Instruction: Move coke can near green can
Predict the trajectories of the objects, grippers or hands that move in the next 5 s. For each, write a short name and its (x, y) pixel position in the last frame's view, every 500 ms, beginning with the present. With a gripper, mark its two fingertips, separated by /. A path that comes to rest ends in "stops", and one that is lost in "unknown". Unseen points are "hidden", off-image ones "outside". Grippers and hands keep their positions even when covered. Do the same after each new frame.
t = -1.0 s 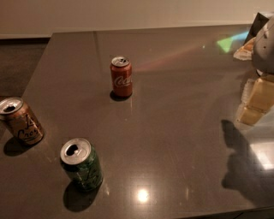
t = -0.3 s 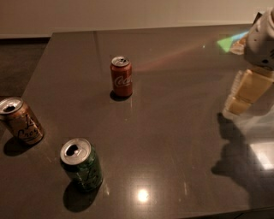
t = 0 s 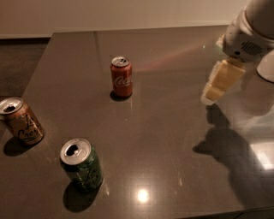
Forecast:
red Coca-Cola can: (122, 77) (122, 77) (122, 77) (122, 77) (122, 77) (122, 77) (122, 77) (124, 77) (128, 77) (127, 84) (124, 97)
robot gripper: (205, 102)/(217, 44) (176, 87)/(195, 41) (152, 79)/(171, 39) (134, 82)/(154, 44) (116, 85)/(136, 48) (111, 86)/(129, 53) (113, 83)/(124, 61) (117, 81)/(122, 65) (122, 81)/(125, 64) (121, 90)/(123, 69) (119, 104)/(118, 81)

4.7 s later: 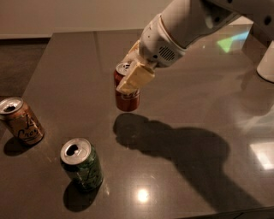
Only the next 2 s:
red Coca-Cola can: (127, 87) (123, 102) (119, 118) (118, 128) (116, 139)
robot gripper: (121, 92)/(123, 71) (118, 110)/(116, 86) (115, 128)/(109, 101) (114, 139)/(107, 110) (113, 149)/(105, 119)

